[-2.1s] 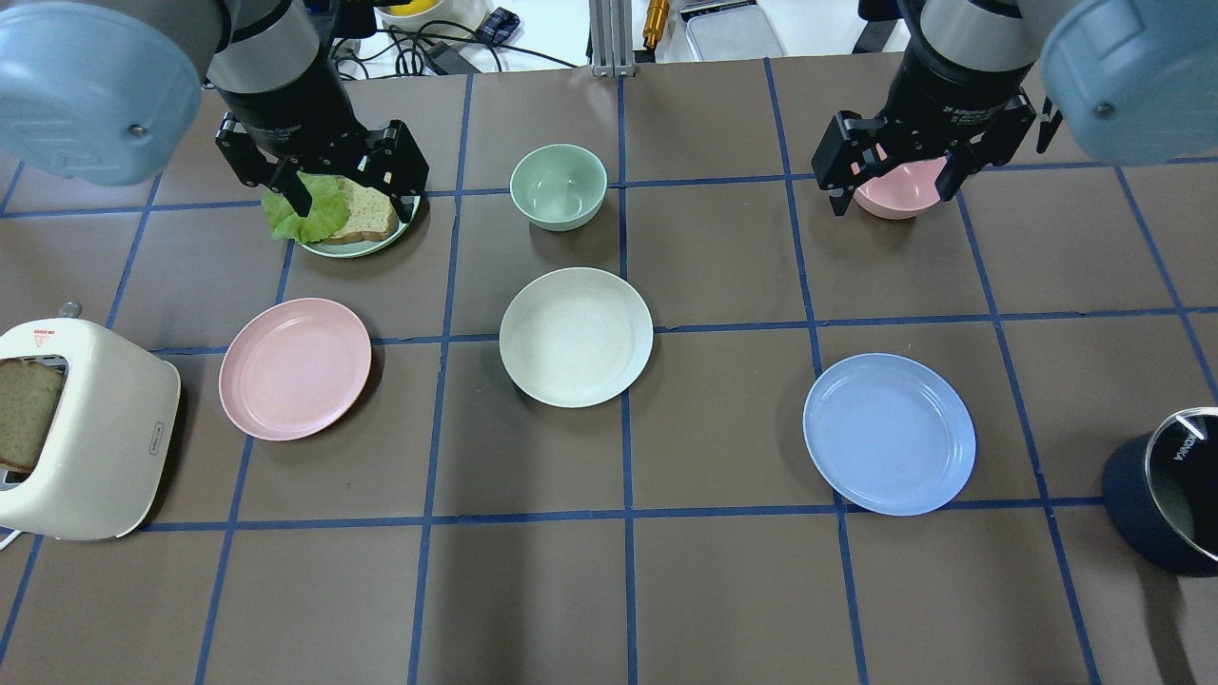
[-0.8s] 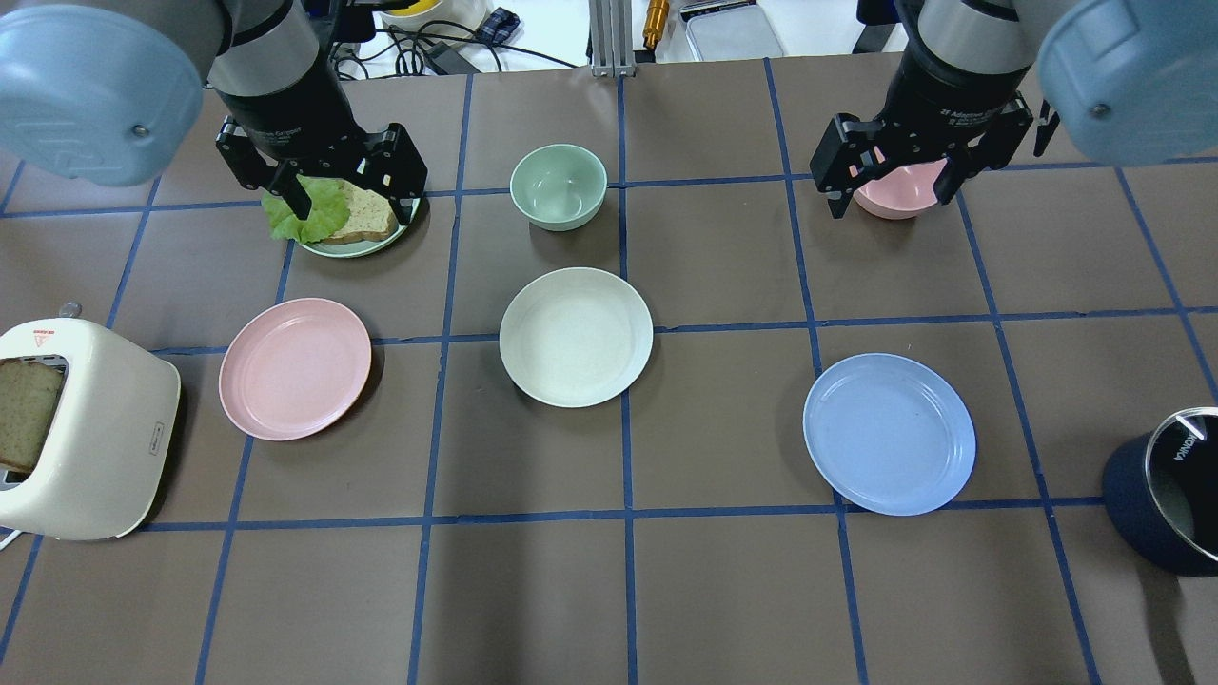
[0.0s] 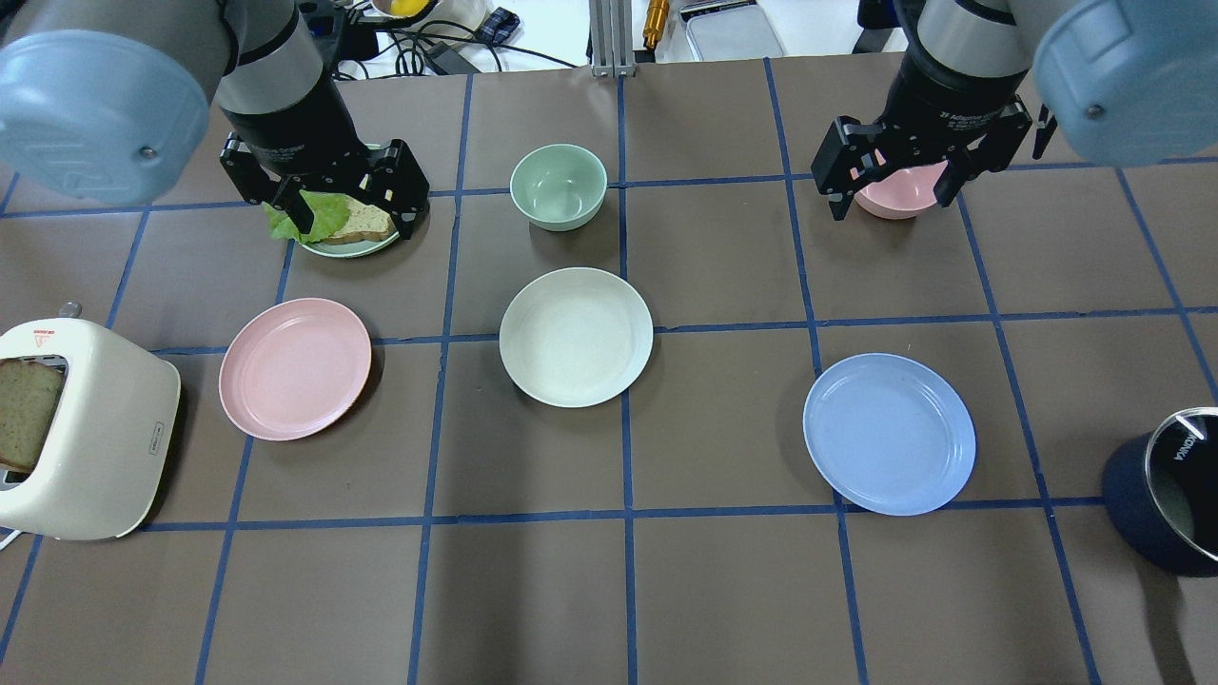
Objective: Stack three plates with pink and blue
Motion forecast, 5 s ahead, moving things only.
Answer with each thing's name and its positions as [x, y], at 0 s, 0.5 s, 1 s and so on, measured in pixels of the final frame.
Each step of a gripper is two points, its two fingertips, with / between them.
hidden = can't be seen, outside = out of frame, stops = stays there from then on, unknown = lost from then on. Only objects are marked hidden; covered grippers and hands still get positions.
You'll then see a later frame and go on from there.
pink plate: [295, 369] [295, 369] [295, 369] [295, 369] [297, 368] [303, 366] [310, 364] [316, 366] [345, 344] [428, 314] [521, 317]
blue plate: [889, 434] [889, 434] [889, 434] [889, 434] [889, 434] [889, 434] [889, 434] [889, 434] [889, 434] [885, 429] [893, 403]
robot's left gripper: [314, 227]/[406, 232] [314, 227]/[406, 232] [294, 227]/[384, 229] [302, 256]/[380, 256] [343, 335]/[410, 333] [364, 364]/[416, 362] [379, 369]/[407, 369] [388, 362]/[395, 361] [406, 332]/[410, 332] [497, 295]/[501, 295] [608, 307]/[612, 307]
robot's right gripper: [839, 211]/[935, 200] [841, 212]/[938, 201] [860, 215]/[955, 206] [955, 290]/[1043, 288] [992, 339]/[1074, 338] [978, 365]/[1057, 365] [947, 404]/[1022, 406] [944, 414]/[1001, 417] [957, 423]/[993, 429] [953, 430]/[959, 431] [966, 413]/[968, 413]

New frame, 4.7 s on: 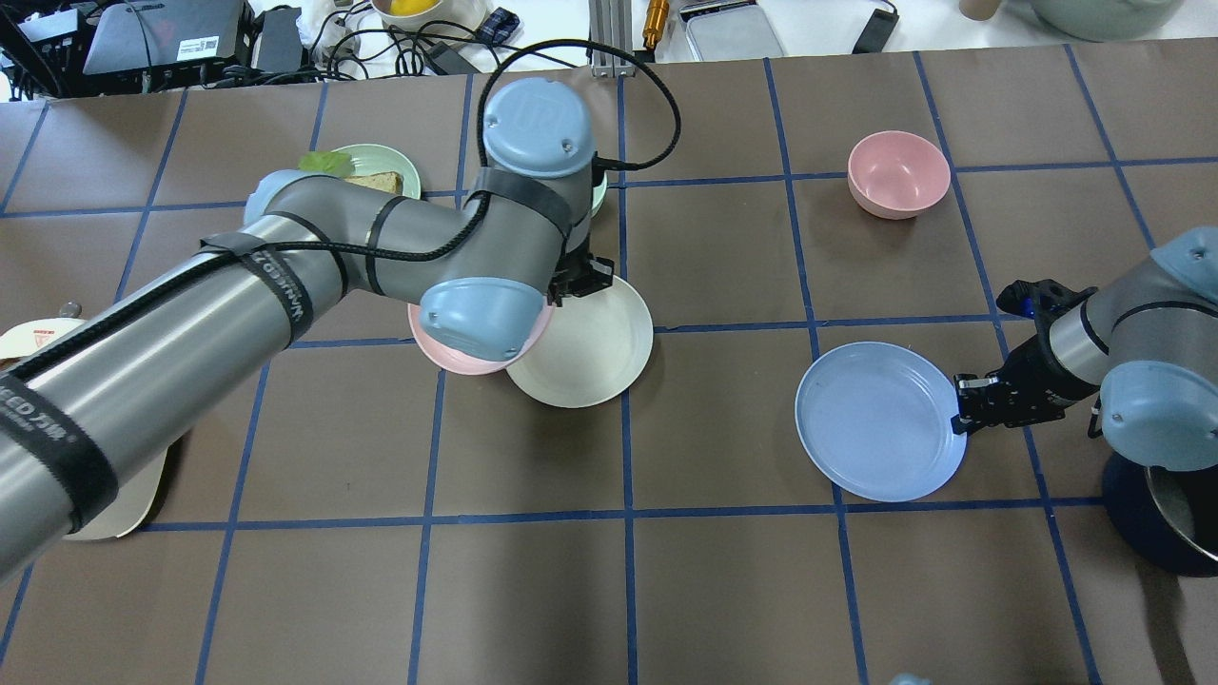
pink plate: [480, 310] [555, 322] [572, 337] stops
blue plate: [881, 422] [902, 388] [925, 365] [915, 342] [894, 319] [855, 304] [769, 311] [683, 318] [610, 325] [584, 330] [586, 330]
robot's left gripper: [549, 297]/[553, 297] [633, 312]/[636, 312] [641, 328]/[646, 328] [612, 297]/[669, 306] [525, 267]/[605, 278] [399, 262]/[491, 263] [354, 253]/[449, 248] stops
robot's right gripper: [956, 426]/[959, 427] [979, 395]/[982, 395] [1011, 365]/[1014, 365] [1029, 357]/[1032, 358] [1038, 325]/[1041, 326] [929, 302]/[932, 302] [801, 307]/[804, 308] [739, 309]/[743, 309] [683, 339]/[686, 340] [658, 339]/[661, 340] [658, 340]/[661, 341]

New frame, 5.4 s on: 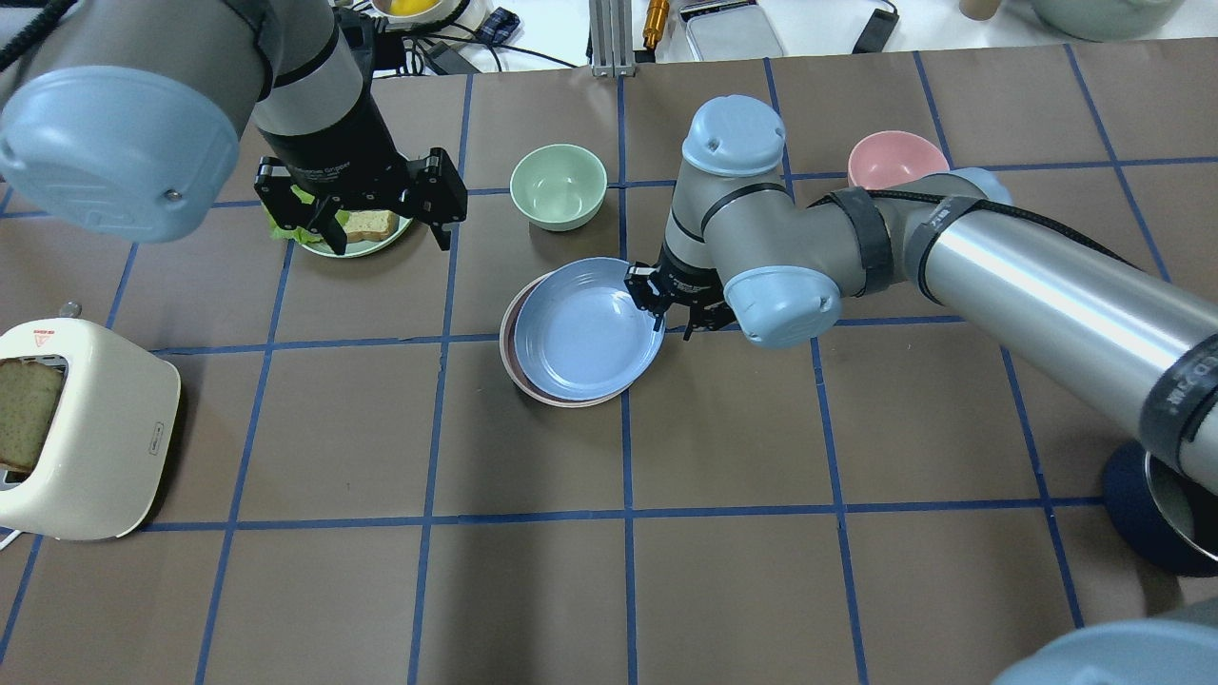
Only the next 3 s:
robot's right gripper: [661, 323]/[687, 331] [696, 266]/[756, 280] [757, 205]/[832, 219] [821, 173]/[911, 180] [844, 170]/[941, 170] [848, 167]/[945, 167] [866, 160]/[967, 159]

